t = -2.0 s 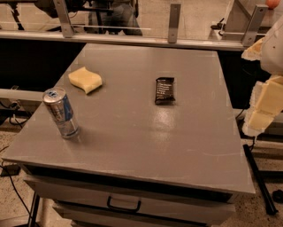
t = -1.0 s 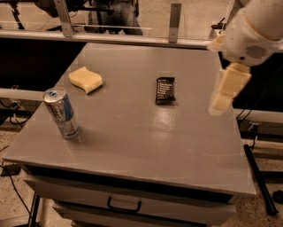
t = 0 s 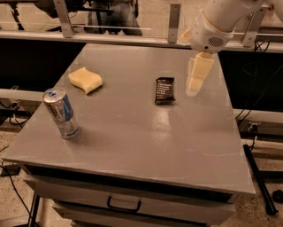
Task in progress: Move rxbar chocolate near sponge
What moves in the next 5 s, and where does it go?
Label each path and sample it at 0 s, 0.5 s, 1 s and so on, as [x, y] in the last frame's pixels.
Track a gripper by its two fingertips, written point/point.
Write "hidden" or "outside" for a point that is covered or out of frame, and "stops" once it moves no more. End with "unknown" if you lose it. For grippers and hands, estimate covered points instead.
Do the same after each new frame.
black rxbar chocolate bar: [165, 91] [165, 91] [165, 91] [164, 91] [162, 89] [160, 87] [158, 85] [157, 88] [152, 98] stops
robot gripper with yellow fingers: [180, 40]/[191, 93] [176, 45]/[187, 91] [173, 55]/[182, 96] [164, 62]/[173, 101] [162, 68]/[171, 100] [161, 74]/[168, 98] [160, 75]/[165, 92] [161, 75]/[165, 89] [165, 75]/[167, 78] stops

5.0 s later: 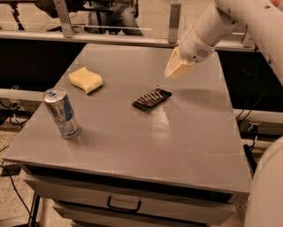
black rxbar chocolate bar: [152, 98] [153, 99] [156, 102] [156, 102] [156, 102] [156, 102] [156, 102] [156, 102] [155, 101] stops
robot gripper with yellow fingers: [166, 74]/[168, 77] [159, 73]/[167, 87] [151, 59]/[177, 101] [151, 58]/[177, 101] [154, 61]/[177, 105] [159, 65]/[176, 111] [165, 69]/[175, 117] [163, 73]/[171, 116] [160, 83]/[166, 111] [158, 91]/[162, 106] [157, 91]/[161, 106]

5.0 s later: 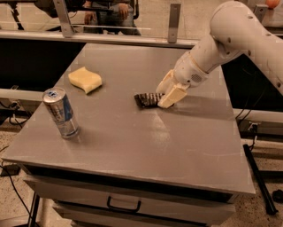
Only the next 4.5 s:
black rxbar chocolate bar: [154, 100] [152, 94] [150, 78] [148, 60] [143, 49] [127, 51] [111, 54] [107, 68] [104, 82] [104, 82]
yellow sponge: [85, 80] [85, 80] [85, 80] [85, 80] [85, 80] [85, 80] [85, 80] [80, 80] [75, 80] [75, 80]
robot gripper with yellow fingers: [157, 91]/[161, 106] [156, 86]/[160, 99] [154, 74]/[157, 80] [152, 54]/[155, 62] [148, 42]/[150, 51] [132, 45]/[134, 53] [115, 47]/[118, 55] [111, 47]/[114, 71] [106, 47]/[111, 86] [117, 20]/[126, 72]

